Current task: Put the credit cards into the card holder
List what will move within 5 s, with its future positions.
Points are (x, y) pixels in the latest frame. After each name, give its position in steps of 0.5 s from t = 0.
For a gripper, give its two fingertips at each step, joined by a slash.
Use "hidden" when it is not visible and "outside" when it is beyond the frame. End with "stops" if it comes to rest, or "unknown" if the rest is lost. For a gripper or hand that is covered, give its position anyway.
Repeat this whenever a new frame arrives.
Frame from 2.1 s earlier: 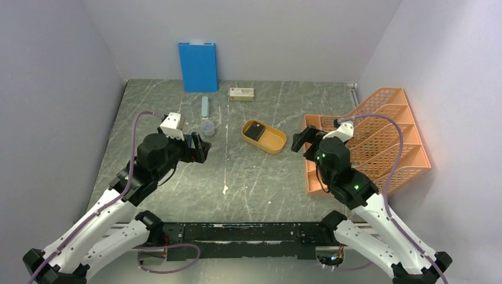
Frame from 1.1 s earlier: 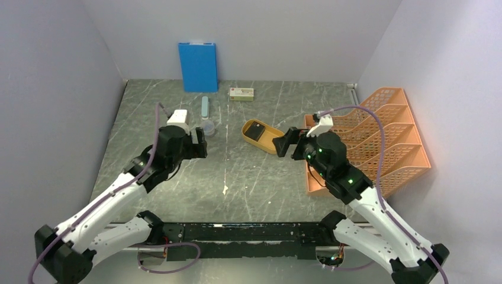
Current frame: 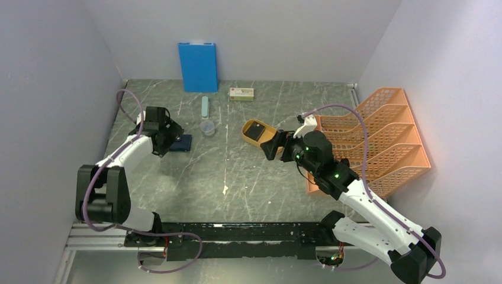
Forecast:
dark blue card holder: (179, 142) (179, 142) (179, 142) (180, 143) (185, 146) (187, 147) (187, 147) (187, 147) (187, 147) (193, 165) (214, 186)
robot's left gripper: (168, 150)/(181, 133) (166, 139)/(175, 125) (167, 138)/(174, 129) (169, 138)/(174, 134) (175, 151)/(180, 147) (170, 150)/(183, 142) (171, 138)/(188, 128) (174, 141)/(190, 132) (178, 143)/(192, 136) (183, 158)/(197, 153) (215, 174)/(231, 173)
robot's right gripper: (262, 144)/(281, 142) (262, 144)/(282, 142) (263, 144)/(283, 142) (265, 145)/(284, 143) (267, 147)/(287, 145) (267, 151)/(286, 149) (268, 152)/(287, 150) (269, 154)/(289, 151) (269, 153)/(289, 151) (270, 154)/(289, 151) (271, 159)/(290, 157)

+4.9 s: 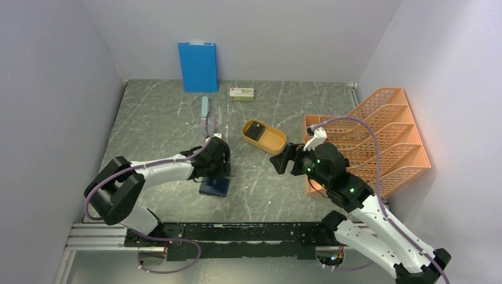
dark blue card holder: (214, 186) (215, 187) (216, 187) (216, 187) (216, 187) (224, 186) (231, 184) stops
robot's left gripper: (215, 172)/(229, 172) (201, 170)/(218, 166) (197, 201)/(210, 194) (202, 198)/(212, 193) (204, 196)/(212, 193) (213, 189)/(219, 187) (217, 179)/(229, 177) (206, 180)/(223, 177) (200, 180)/(219, 177) (201, 178)/(221, 174) (209, 186)/(224, 180)
robot's right gripper: (271, 158)/(290, 156) (261, 164)/(278, 160) (232, 174)/(248, 169) (222, 174)/(235, 171) (222, 179)/(230, 177) (230, 190)/(235, 189) (234, 190)/(244, 189) (233, 191)/(243, 190) (228, 187)/(237, 187) (234, 177)/(250, 172) (237, 181)/(247, 177)

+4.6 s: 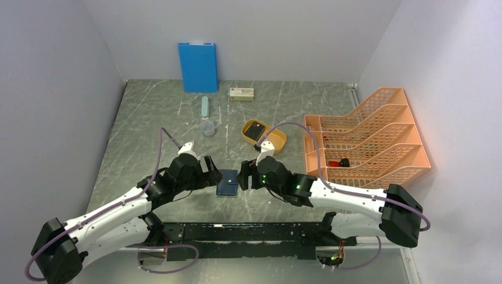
robot's left gripper: (204, 180)/(223, 176) (209, 185)/(223, 179) (209, 186)/(218, 181) (210, 186)/(216, 182) (212, 186)/(218, 183) (215, 184)/(219, 182) (215, 184)/(218, 182) (220, 183)/(222, 182) (225, 183)/(225, 183) stops
robot's right gripper: (237, 176)/(252, 172) (233, 181)/(244, 177) (222, 181)/(232, 178) (223, 182)/(232, 179) (227, 180)/(233, 178) (229, 179)/(230, 178) (231, 179)/(231, 179) (231, 179)/(231, 179) (231, 180)/(231, 180) (233, 177)/(233, 177) (255, 179)/(255, 179)

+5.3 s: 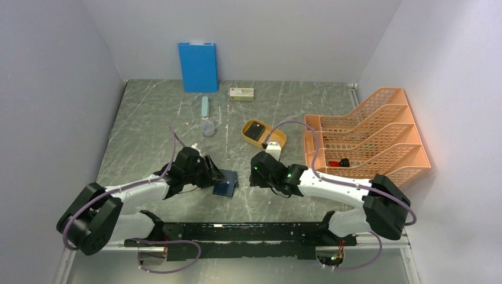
robot's left gripper: (218, 181)/(225, 177) (206, 179)/(216, 175) (199, 182)/(210, 178) (198, 184)/(208, 180) (204, 183)/(218, 179) (217, 186)/(231, 184) (223, 181)/(236, 180) (222, 180)/(235, 179) (222, 179)/(234, 178) (223, 177)/(229, 177) (220, 176)/(221, 176)
robot's right gripper: (251, 178)/(263, 178) (229, 182)/(246, 180) (227, 183)/(245, 181) (235, 180)/(242, 179) (243, 177)/(243, 177) (242, 176)/(242, 176) (239, 175)/(239, 175) (238, 175)/(238, 175) (236, 175)/(237, 175) (237, 174)/(237, 174) (246, 178)/(247, 178)

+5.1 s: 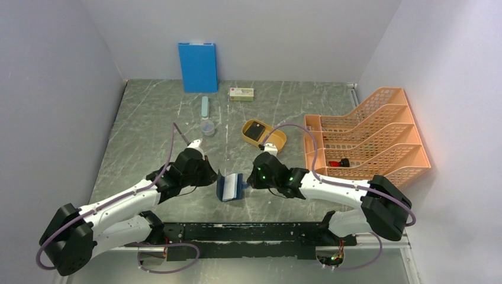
robot's left gripper: (218, 177)/(218, 177) (209, 188)/(209, 188) (206, 176)/(218, 173) (222, 169)/(233, 169) (235, 176)/(243, 176) (225, 177)/(232, 176) (213, 188)/(218, 188) (226, 186)/(234, 186) stops
robot's right gripper: (249, 180)/(249, 180) (257, 185)/(257, 185) (255, 183)/(255, 183) (253, 181)/(253, 181) (251, 180)/(251, 180) (250, 178)/(250, 178) (248, 175)/(248, 175) (251, 179)/(251, 179) (256, 186)/(256, 186) (252, 184)/(262, 183) (238, 191)/(243, 191)

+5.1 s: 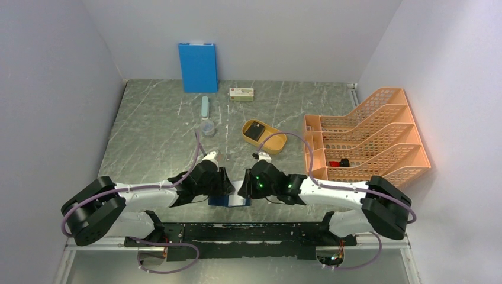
robot's right gripper: (239, 192)/(244, 192) (240, 195)/(249, 195) (237, 195)/(244, 195) (234, 196)/(242, 197) (240, 192)/(247, 194) (242, 193)/(247, 195) (240, 191)/(244, 192) (242, 190)/(244, 190) (240, 177)/(244, 177) (243, 187)/(250, 190) (243, 187)/(250, 190)

